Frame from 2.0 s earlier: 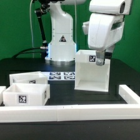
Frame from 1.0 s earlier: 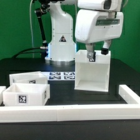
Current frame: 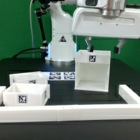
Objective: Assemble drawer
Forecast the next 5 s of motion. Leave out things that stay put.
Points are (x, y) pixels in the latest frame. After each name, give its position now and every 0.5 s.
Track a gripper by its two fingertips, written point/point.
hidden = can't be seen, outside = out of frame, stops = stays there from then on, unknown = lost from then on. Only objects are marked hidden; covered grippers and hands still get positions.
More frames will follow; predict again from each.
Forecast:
white drawer housing: (93, 71) (93, 71) (93, 71) (92, 71) (92, 71) (91, 71) (87, 75) (89, 80) (92, 83) (96, 82) (100, 81)
gripper: (94, 51)/(115, 52) (97, 49)/(118, 50) (98, 53)/(118, 53) (100, 58)/(119, 58) (108, 58)/(111, 58) (109, 58)/(110, 58) (106, 61)/(107, 61) (111, 66)/(112, 66) (113, 68)/(115, 68) (117, 68)/(118, 68) (114, 69)/(115, 69)

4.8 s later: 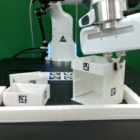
white drawer housing: (98, 81) (102, 81) (107, 82) (113, 84) (117, 86) stops
gripper: (116, 69)/(117, 69) (116, 68)/(117, 68) (116, 69)/(117, 69) (120, 73)/(120, 73) (125, 75)/(126, 75) (122, 72)/(127, 72) (110, 59)/(129, 57) (105, 58)/(128, 54) (89, 56)/(116, 52) (69, 57)/(94, 53) (54, 65)/(78, 62)

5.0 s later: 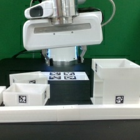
white drawer with knob: (26, 95) (26, 95) (26, 95) (26, 95) (26, 95) (27, 95) (30, 93) (33, 91) (41, 91) (45, 93) (54, 94)
gripper: (54, 65)/(78, 62) (39, 74)/(62, 72) (35, 88)/(58, 88) (34, 98)/(57, 98) (41, 98)/(52, 98) (46, 98)/(47, 98) (48, 96)/(49, 96) (48, 90)/(50, 90) (53, 90)/(54, 89) (51, 89)/(51, 89) (53, 90)/(53, 90)

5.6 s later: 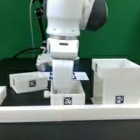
white drawer with knob: (67, 94) (70, 95) (79, 97) (81, 98) (83, 98) (86, 97) (86, 98) stops
gripper: (60, 92)/(60, 91) (65, 93)/(65, 93) (71, 95)/(70, 94) (73, 95)/(73, 95) (75, 96)/(75, 95) (78, 95)/(77, 95) (79, 95)/(78, 95) (80, 96)/(79, 89) (71, 87)/(69, 79) (62, 89)/(60, 80) (54, 100)/(53, 90)

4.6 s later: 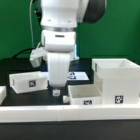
white drawer with knob: (85, 98) (85, 98) (85, 98) (86, 98) (96, 97) (101, 97) (107, 97) (112, 97) stops
gripper: (57, 92)/(56, 83) (54, 102)/(53, 91) (62, 106)/(61, 95) (68, 107)/(65, 97) (79, 106)/(76, 96) (84, 106)/(80, 96) (88, 106)/(83, 96) (93, 105)/(88, 95) (63, 103)/(62, 94) (53, 88)/(55, 80) (49, 85)/(53, 78)

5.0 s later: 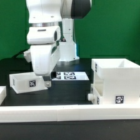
white drawer with knob: (29, 82) (29, 82) (29, 82) (29, 82) (29, 82) (29, 82) (29, 82) (33, 81) (44, 80) (61, 78) (66, 78)
gripper: (49, 85)/(53, 78) (45, 85)/(57, 78) (37, 74)/(55, 71) (37, 74)/(55, 71) (34, 75)/(51, 73) (33, 82)/(50, 80) (36, 82)/(46, 81) (41, 81)/(42, 81) (57, 79)/(58, 78) (67, 75)/(67, 75) (62, 75)/(62, 75)

